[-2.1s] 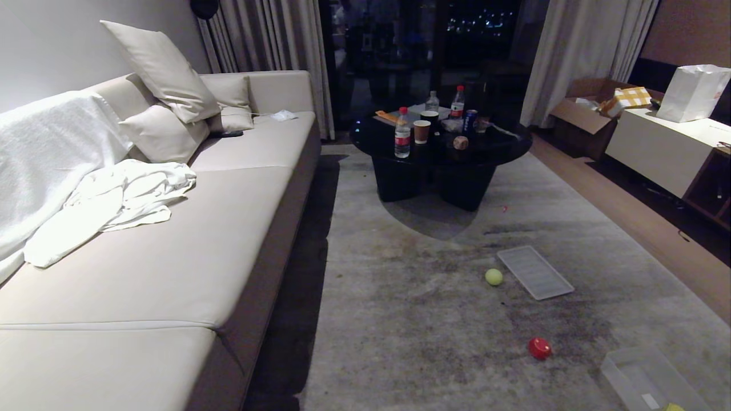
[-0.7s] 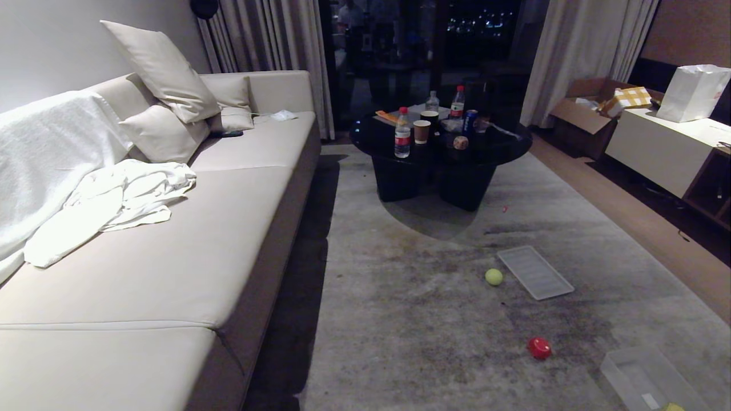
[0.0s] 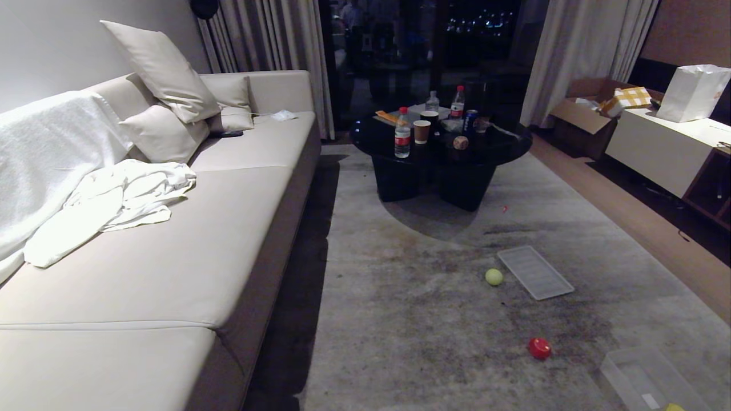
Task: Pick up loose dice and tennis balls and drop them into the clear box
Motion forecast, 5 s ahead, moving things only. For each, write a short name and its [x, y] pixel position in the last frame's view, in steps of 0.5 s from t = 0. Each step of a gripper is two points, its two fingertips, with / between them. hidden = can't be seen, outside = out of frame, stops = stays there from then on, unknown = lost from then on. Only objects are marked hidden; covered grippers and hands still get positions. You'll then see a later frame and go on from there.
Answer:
red die: [539, 348] [539, 348] [510, 336] [480, 324] [467, 325] [472, 339] [478, 357] [480, 358] [480, 350] [481, 333] [482, 317]

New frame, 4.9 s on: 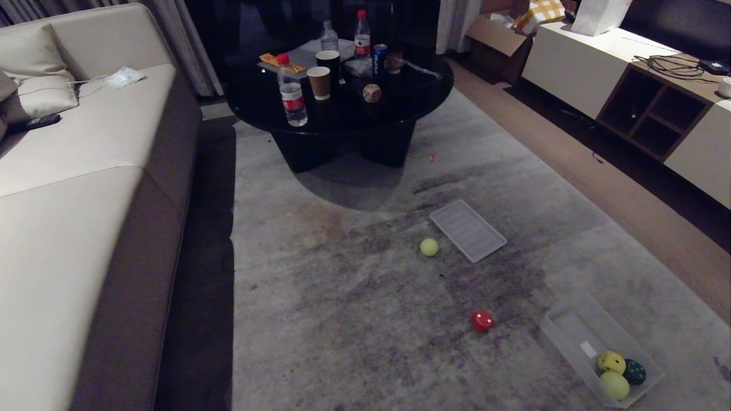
red die: [482, 321] [484, 305] [488, 290] [494, 276] [499, 262] [509, 249] [518, 235] [529, 224] [539, 215] stops

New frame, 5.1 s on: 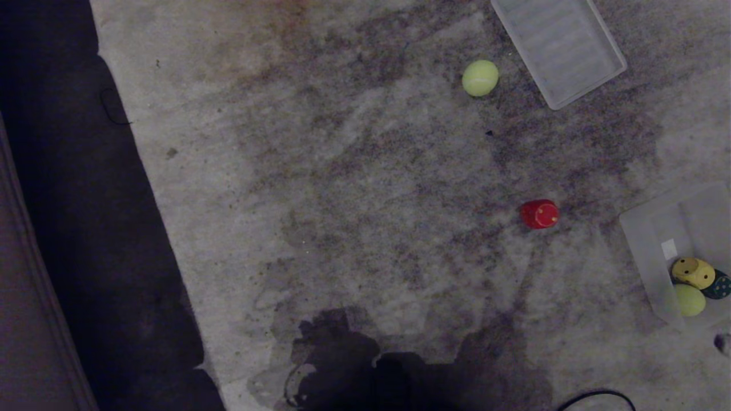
red die: [539, 215] [539, 215] [539, 215] [539, 215] [539, 215] [539, 215] [548, 221] [557, 228] [586, 248] [647, 313] [696, 386]
right gripper: [718, 341]/[730, 354] [597, 271]/[626, 283] [559, 248]/[579, 257] [539, 250]/[551, 257] [524, 233]/[531, 239] [514, 224]/[520, 229] [525, 230]/[532, 235] [537, 237]/[545, 242] [564, 256]/[575, 263] [611, 307]/[627, 316] outside

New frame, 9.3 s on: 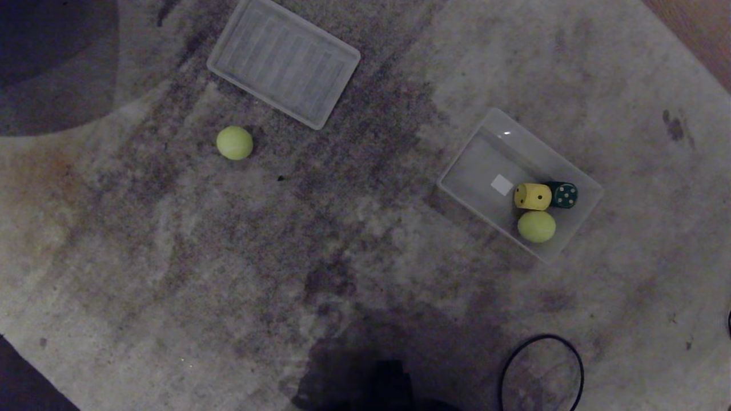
red die: hidden hidden hidden hidden hidden [669, 267] [628, 225] [569, 165] [533, 156] [523, 154] [523, 154]
right gripper: outside outside outside outside outside [640, 269]/[654, 276] [607, 227]/[619, 230] [562, 168]/[572, 168] [584, 182]/[602, 200] [629, 261]/[642, 267] outside

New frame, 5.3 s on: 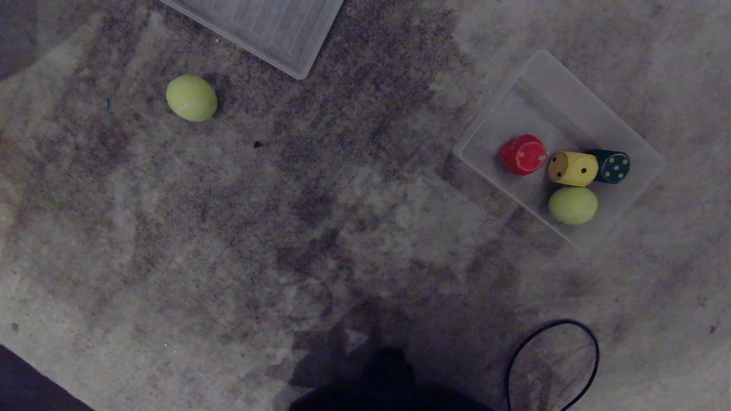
red die: [523, 154] [523, 154] [522, 154] [551, 168] [637, 218] [702, 282] [706, 302] [709, 323] [699, 356] stops

